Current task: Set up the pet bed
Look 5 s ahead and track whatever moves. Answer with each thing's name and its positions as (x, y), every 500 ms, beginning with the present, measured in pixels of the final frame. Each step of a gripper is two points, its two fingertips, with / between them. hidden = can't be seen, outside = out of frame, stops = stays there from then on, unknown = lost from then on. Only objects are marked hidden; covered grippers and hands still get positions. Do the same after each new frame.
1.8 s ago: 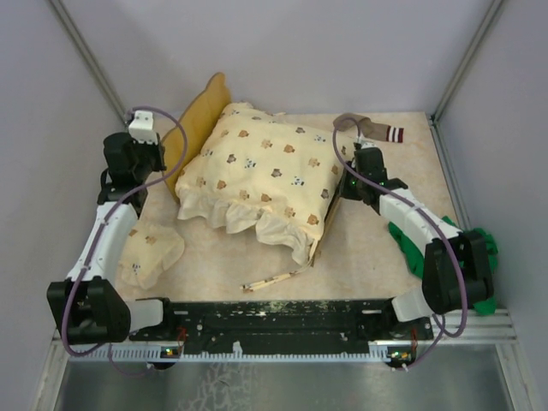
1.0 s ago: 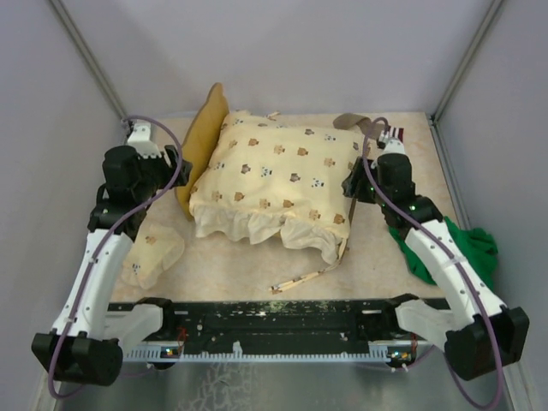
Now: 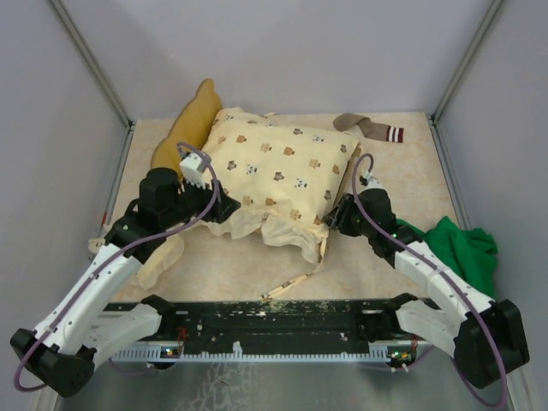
cream animal-print cushion with ruffle and ties: (269, 178) (263, 176) (263, 176) (263, 176) (263, 175) (260, 170) (259, 168) (257, 167) stops
robot's left gripper: (225, 198)/(240, 204) (273, 237)/(287, 245) (300, 255)/(311, 262) (302, 235)/(302, 235) (299, 236)/(299, 236) (289, 203)/(289, 203) (278, 190)/(278, 190) (273, 187)/(273, 187) (270, 187)/(270, 187) (265, 186)/(265, 186) (262, 186)/(262, 186)
robot's right gripper: (324, 219)/(333, 221) (333, 215)/(345, 217) (341, 223)/(353, 226) (332, 234)/(342, 236) (331, 238)/(341, 240) (309, 249)/(318, 250) (293, 243)/(300, 243) (285, 243)/(290, 242) (285, 234)/(291, 233) (288, 229)/(290, 229) (294, 198)/(294, 197)

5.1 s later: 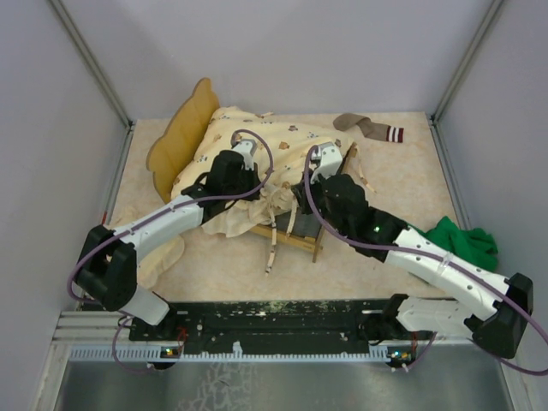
cream animal-print cushion with ruffle and ties: (254, 165) (255, 166) (255, 166) (256, 166) (256, 167) (258, 169) (260, 171) (261, 173) stops
robot's left gripper: (262, 186)/(262, 186) (261, 188)/(261, 188) (262, 188)/(262, 188) (261, 189)/(261, 189) (261, 190)/(261, 190) (257, 190)/(259, 190) (251, 212)/(257, 214) (252, 237)/(259, 240) (246, 234)/(255, 237) (246, 261)/(253, 261) (246, 266)/(254, 266)
robot's right gripper: (293, 186)/(293, 186) (296, 196)/(296, 196) (300, 184)/(300, 184) (300, 198)/(300, 197) (300, 212)/(300, 212) (298, 218)/(298, 218) (300, 225)/(301, 225) (301, 239)/(307, 235) (291, 269)/(291, 260) (289, 279)/(288, 270) (286, 279)/(284, 272)

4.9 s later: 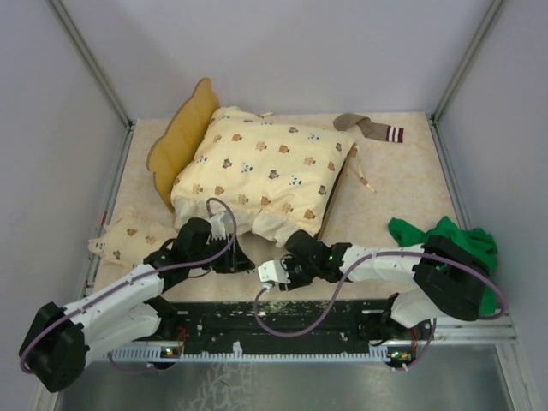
robot's left gripper: (247, 266)/(254, 266) (245, 269)/(252, 268) (259, 277)/(266, 279) (260, 254)/(266, 259) (267, 259)/(268, 259) (263, 246)/(263, 246) (265, 226)/(265, 226) (265, 225)/(265, 225) (257, 226)/(257, 226) (262, 227)/(262, 227) (255, 246)/(255, 246)
robot's right gripper: (287, 282)/(285, 273) (280, 271)/(280, 271) (268, 266)/(268, 266) (267, 257)/(267, 257) (267, 257)/(267, 257) (272, 276)/(272, 263) (255, 272)/(253, 260) (256, 275)/(253, 263) (252, 271)/(250, 265) (254, 277)/(254, 277) (275, 272)/(275, 272)

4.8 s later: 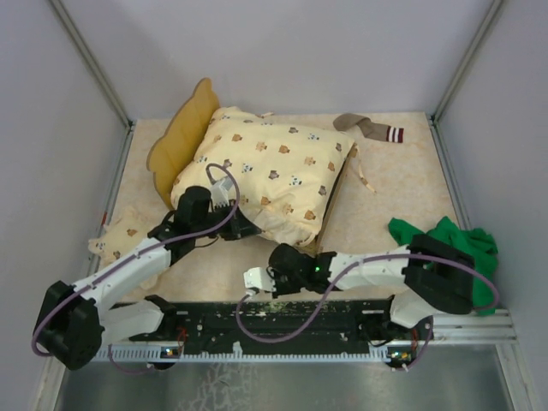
robot's left gripper: (260, 230)/(260, 230) (251, 258)/(251, 258) (251, 265)/(251, 265) (252, 268)/(252, 268) (250, 264)/(257, 263) (266, 255)/(270, 255) (281, 251)/(283, 253) (281, 247)/(285, 253) (285, 239)/(287, 241) (283, 253)/(283, 253) (270, 250)/(274, 253)
robot's right gripper: (276, 284)/(276, 284) (286, 263)/(286, 263) (305, 251)/(306, 251) (296, 240)/(296, 240) (298, 245)/(298, 245) (293, 242)/(293, 242) (293, 246)/(293, 246) (293, 244)/(293, 244) (293, 244)/(293, 244) (288, 245)/(288, 245) (280, 246)/(280, 246)

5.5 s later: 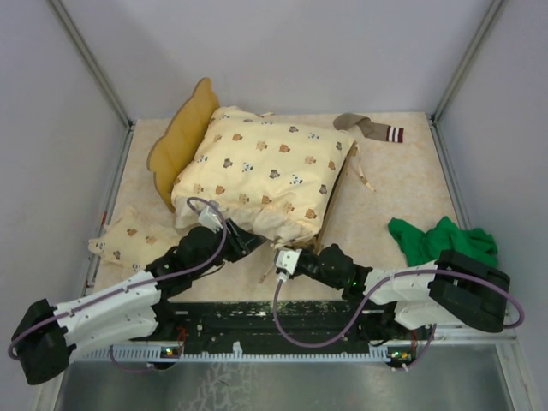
robot's left gripper: (259, 241)/(265, 238) (266, 245)/(270, 238) (270, 244)/(273, 239) (272, 243)/(273, 240) (272, 241)/(272, 241) (274, 237)/(274, 237) (273, 238)/(273, 238) (271, 238)/(271, 238) (272, 228)/(272, 228) (263, 215)/(263, 215) (250, 199)/(250, 199)
robot's right gripper: (277, 245)/(277, 245) (277, 244)/(277, 244) (277, 244)/(277, 244) (277, 245)/(277, 245) (275, 243)/(277, 238) (276, 260)/(285, 252) (264, 260)/(276, 258) (261, 261)/(268, 261) (291, 264)/(291, 264) (323, 265)/(323, 265) (322, 258)/(322, 258)

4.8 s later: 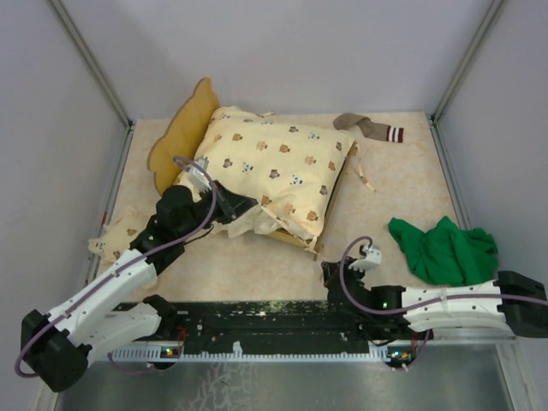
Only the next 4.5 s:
robot's left gripper: (255, 200)/(255, 200) (240, 204)/(240, 204) (227, 210)/(227, 210) (215, 207)/(215, 207) (232, 249)/(232, 249) (236, 256)/(245, 254) (225, 219)/(240, 220) (222, 210)/(238, 214) (237, 217)/(248, 224) (257, 219)/(264, 233)
robot's right gripper: (324, 262)/(325, 262) (331, 257)/(332, 257) (334, 257)/(334, 257) (329, 258)/(329, 258) (327, 260)/(328, 260) (318, 243)/(329, 246) (317, 220)/(335, 223) (326, 217)/(338, 221) (322, 221)/(327, 221) (324, 218)/(329, 217)

